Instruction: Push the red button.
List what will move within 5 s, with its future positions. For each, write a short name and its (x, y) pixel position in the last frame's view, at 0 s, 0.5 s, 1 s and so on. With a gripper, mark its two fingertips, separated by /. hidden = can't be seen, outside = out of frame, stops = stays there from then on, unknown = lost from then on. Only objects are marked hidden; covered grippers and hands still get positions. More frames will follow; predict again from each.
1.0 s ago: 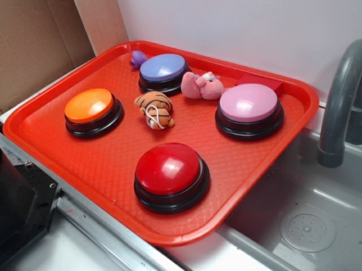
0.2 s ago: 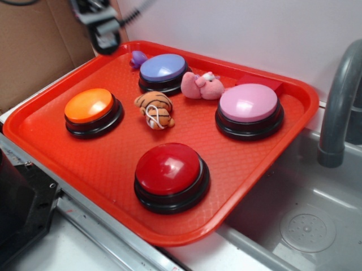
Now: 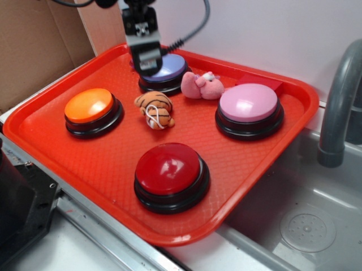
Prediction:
red button: (171, 178) (171, 178) (171, 178) (171, 178) (171, 178) (163, 177) (154, 176) (145, 175) stops
robot's right gripper: (147, 41)/(156, 70) (202, 89)/(198, 133) (203, 93)/(199, 137) (164, 155)/(158, 201) (170, 148)/(165, 192) (177, 148)/(175, 189) (191, 167)/(187, 207) (183, 134)/(178, 176) (131, 137)/(127, 179) (104, 128)/(99, 169) (100, 102)/(97, 140)

